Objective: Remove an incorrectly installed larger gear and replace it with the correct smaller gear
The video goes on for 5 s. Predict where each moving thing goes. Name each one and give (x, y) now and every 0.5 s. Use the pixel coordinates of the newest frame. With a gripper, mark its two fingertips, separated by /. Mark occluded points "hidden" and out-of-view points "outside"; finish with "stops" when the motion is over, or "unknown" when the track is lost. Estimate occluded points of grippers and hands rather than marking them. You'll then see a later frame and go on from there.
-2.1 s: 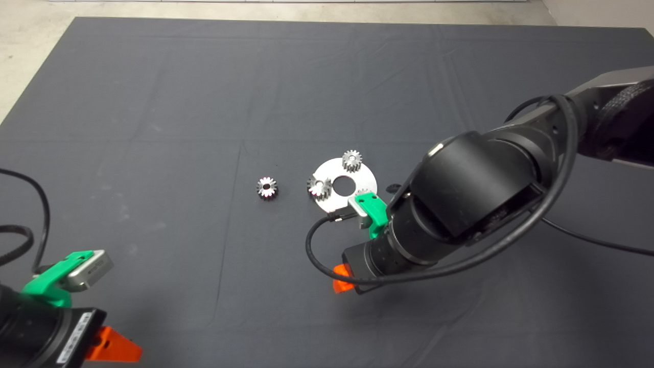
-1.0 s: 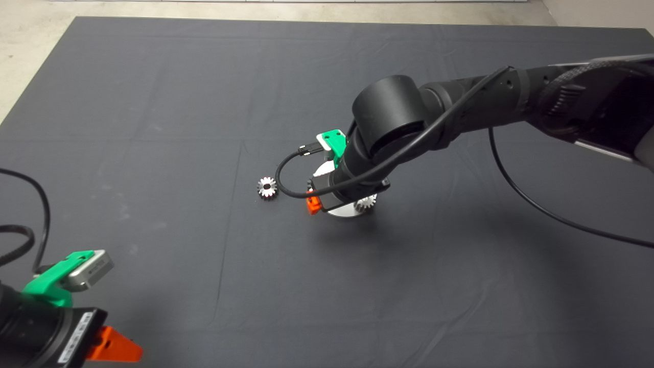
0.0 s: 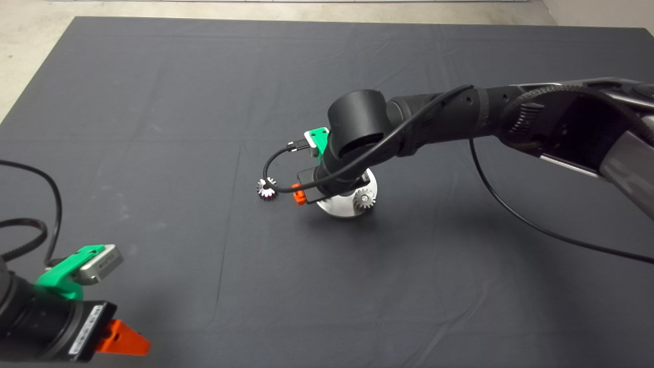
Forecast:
robot's left gripper: (97, 350)/(143, 347) (98, 349)/(144, 347) (100, 348)/(145, 346) (108, 342)/(153, 341) (118, 339)/(162, 339) (119, 335)/(163, 335) (117, 305)/(160, 302) (130, 301)/(172, 301) (188, 284)/(227, 288) (242, 264)/(281, 270) (288, 231)/(325, 235)
robot's right gripper: (302, 201)/(346, 188) (308, 196)/(350, 182) (312, 190)/(353, 175) (309, 196)/(349, 180) (312, 192)/(351, 178) (310, 195)/(349, 179) (298, 156)/(343, 136) (304, 164)/(353, 143) (346, 169)/(393, 154) (392, 180)/(437, 168) (419, 192)/(463, 180)

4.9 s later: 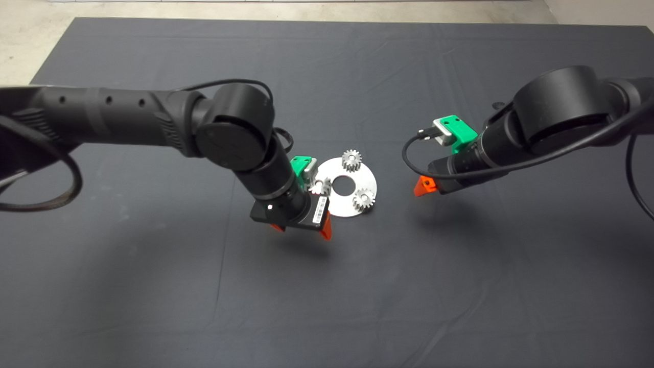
robot's left gripper: (285, 234)/(322, 237) (292, 216)/(328, 221) (292, 200)/(326, 204) (307, 191)/(340, 196) (306, 182)/(339, 187) (305, 193)/(336, 198) (303, 190)/(334, 194) (304, 185)/(335, 189) (311, 180)/(339, 184) (308, 180)/(334, 186) (303, 189)/(329, 194)
robot's right gripper: (417, 192)/(461, 180) (425, 195)/(469, 182) (424, 200)/(467, 186) (424, 201)/(467, 187) (424, 202)/(467, 188) (424, 205)/(466, 190) stops

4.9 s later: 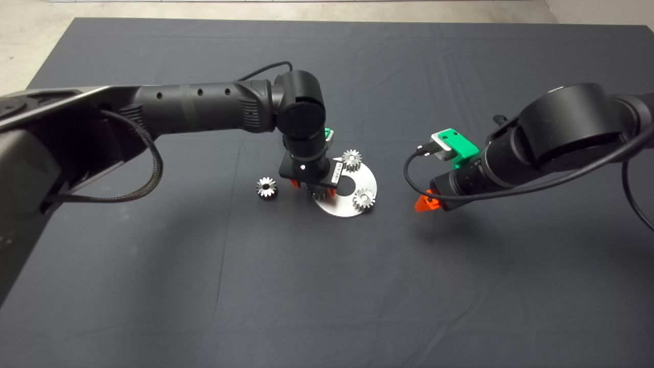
large silver gear: (320, 188) (320, 188) (319, 188) (317, 188) (316, 188) (315, 189) (315, 189) (315, 189) (310, 187) (296, 170) (279, 166)
round metal carrier plate with two gears: (344, 187) (344, 187) (344, 187) (343, 188) (341, 188) (340, 188) (340, 188) (340, 188) (337, 189) (329, 189) (329, 189)
robot's left gripper: (303, 188)/(330, 193) (304, 189)/(329, 194) (310, 182)/(334, 186) (311, 182)/(332, 185) (307, 185)/(328, 189) (305, 185)/(325, 189) (306, 186)/(324, 189) (307, 186)/(323, 189) (304, 191)/(320, 194) (294, 171)/(310, 174) (267, 162)/(283, 164)

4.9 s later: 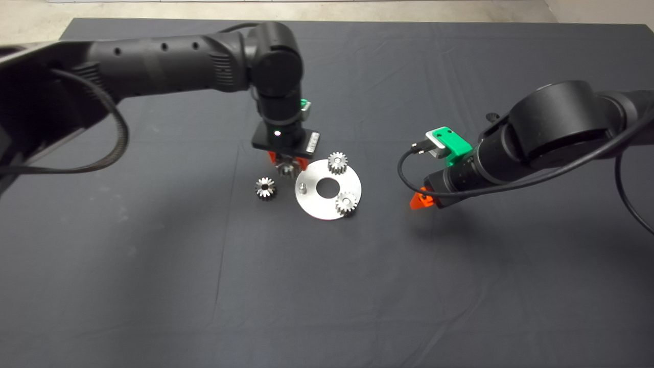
large silver gear: (288, 167) (225, 161) (216, 161) (200, 161) stops
robot's left gripper: (278, 163)/(294, 166) (226, 161)/(243, 162) (225, 160)/(242, 162) (182, 159)/(200, 160) (187, 158)/(209, 159) (187, 159)/(211, 160) (216, 171)/(240, 173) (245, 188)/(269, 191) (244, 198)/(271, 201) (245, 198)/(276, 201) (249, 190)/(279, 192)

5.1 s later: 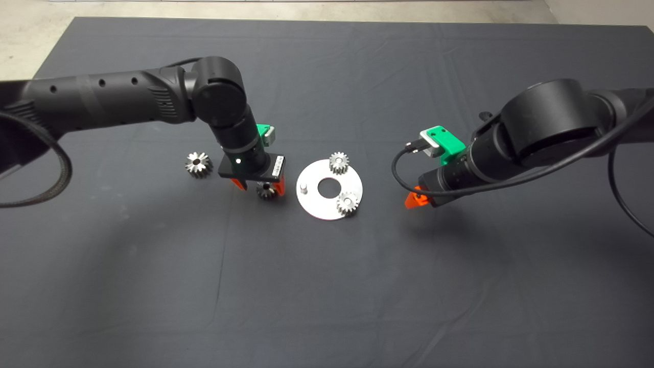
robot's left gripper: (250, 190)/(280, 191) (251, 190)/(280, 192) (253, 189)/(282, 191) (253, 188)/(282, 189) (253, 187)/(282, 189) (252, 188)/(279, 189) (253, 188)/(277, 189) (257, 188)/(277, 189) (263, 188)/(279, 189) stops

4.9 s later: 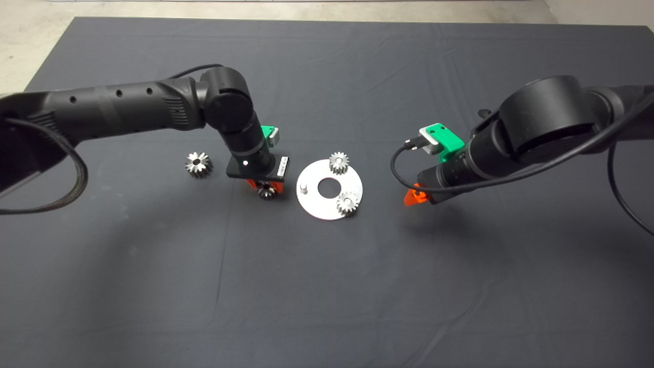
small silver gear: (268, 189) (268, 189) (269, 183) (270, 177) (274, 172) (285, 174) (297, 177) (300, 182) stops
robot's left gripper: (263, 188)/(277, 189) (264, 188)/(277, 189) (265, 189)/(276, 189) (267, 174)/(278, 174) (273, 171)/(284, 172) (290, 174)/(301, 175) (296, 174)/(306, 175) (298, 177)/(307, 178) (301, 187)/(310, 188) stops
robot's right gripper: (411, 201)/(453, 185) (411, 200)/(453, 185) (411, 199)/(453, 184) (410, 199)/(452, 184) (407, 197)/(449, 182) (402, 191)/(443, 177) (398, 189)/(440, 176) stops

